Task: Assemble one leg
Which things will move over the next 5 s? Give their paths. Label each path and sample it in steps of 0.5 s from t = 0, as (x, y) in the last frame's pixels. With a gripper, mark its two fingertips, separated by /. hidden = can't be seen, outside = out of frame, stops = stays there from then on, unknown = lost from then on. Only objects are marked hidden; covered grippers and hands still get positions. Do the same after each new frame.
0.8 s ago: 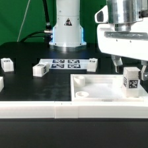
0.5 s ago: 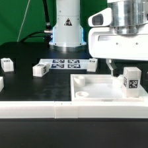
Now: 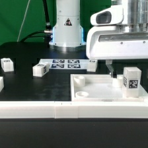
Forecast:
white table leg with tags: (132, 82) (131, 82) (131, 82) (131, 82) (131, 82) (132, 82) (132, 82) (132, 82) (132, 82) (127, 82) (120, 82)
white square tabletop: (107, 89) (107, 89) (107, 90) (107, 90) (107, 89) (107, 89) (107, 89) (107, 89) (107, 89) (103, 89) (98, 89)
gripper: (117, 77)/(146, 76) (125, 77)/(138, 77) (124, 77)/(137, 77) (126, 76)/(137, 78) (130, 76)/(134, 78) (131, 74)/(137, 80) (123, 75)/(146, 78) (120, 76)/outside (119, 77)/(146, 76) (126, 77)/(139, 77) (119, 75)/(133, 76)

